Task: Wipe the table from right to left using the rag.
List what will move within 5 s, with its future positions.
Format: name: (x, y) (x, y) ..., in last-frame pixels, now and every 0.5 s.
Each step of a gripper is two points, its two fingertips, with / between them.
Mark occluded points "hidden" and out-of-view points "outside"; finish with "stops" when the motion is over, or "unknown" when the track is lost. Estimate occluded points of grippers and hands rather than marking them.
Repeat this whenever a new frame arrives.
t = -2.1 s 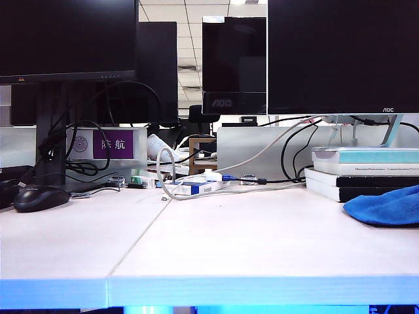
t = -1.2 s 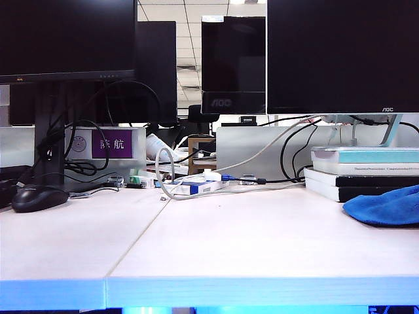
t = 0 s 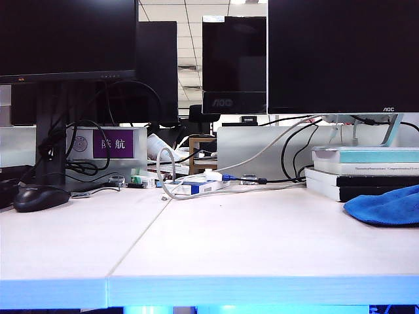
blue rag: (406, 206) (406, 206) (406, 206) (406, 206) (406, 206) (411, 210) (417, 216) (411, 219) (390, 222) (357, 224) (310, 224)
right gripper: outside outside outside (418, 137)/(418, 132) (418, 179)/(418, 176) (418, 205)/(418, 204) (418, 217)/(418, 217) (418, 229)/(418, 229) (406, 235)/(414, 235) (364, 234)/(373, 234) (311, 227)/(320, 228)

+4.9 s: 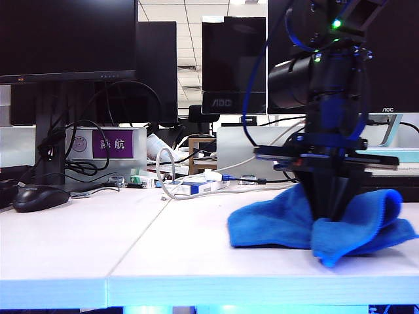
blue rag: (321, 224) (254, 221) (213, 223) (161, 224) (128, 224) (76, 225) (31, 227) (4, 231) (1, 233) (0, 233) (12, 232)
right gripper: (321, 230)/(330, 230) (260, 218)/(269, 219) (220, 224)/(229, 225) (172, 226)/(181, 227) (141, 225)/(151, 226) (88, 226)/(97, 227) (37, 229)/(45, 230) (0, 231)/(5, 234) (0, 231)/(1, 234) (0, 234)/(0, 236) (1, 234)/(9, 236)

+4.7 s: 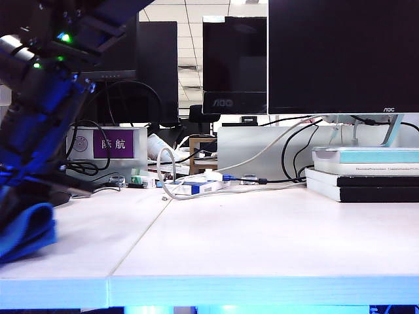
blue rag: (0, 233) (22, 231) (50, 227) (64, 225) (65, 225) (64, 225) (64, 225) (64, 225) (64, 225) (65, 223) (67, 219)
right gripper: (0, 235)/(0, 237) (3, 232)/(19, 234) (27, 228)/(60, 226) (39, 225)/(80, 222) (40, 223)/(82, 220) (38, 222)/(79, 219) (38, 221)/(79, 219) (38, 221)/(80, 219) (40, 221)/(81, 219) (40, 214)/(80, 212) (41, 196)/(80, 195)
left gripper: outside outside outside outside outside outside outside (20, 194)/(25, 189) (24, 202)/(29, 198) (29, 204)/(34, 199) (23, 220)/(29, 215)

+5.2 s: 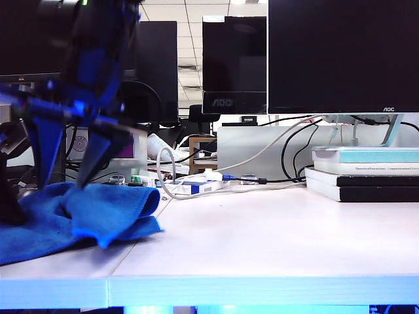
blue rag: (67, 217) (72, 198) (91, 160) (93, 187) (96, 215) stops
right gripper: (41, 189)/(80, 188) (37, 132)/(74, 133) (31, 32)/(64, 46) (49, 27)/(80, 40) (67, 22)/(96, 35) outside outside outside outside outside outside
left gripper: (20, 226)/(26, 220) (21, 227)/(27, 221) (21, 225)/(28, 218) (27, 188)/(33, 181) (32, 150)/(37, 145) outside outside outside outside outside outside

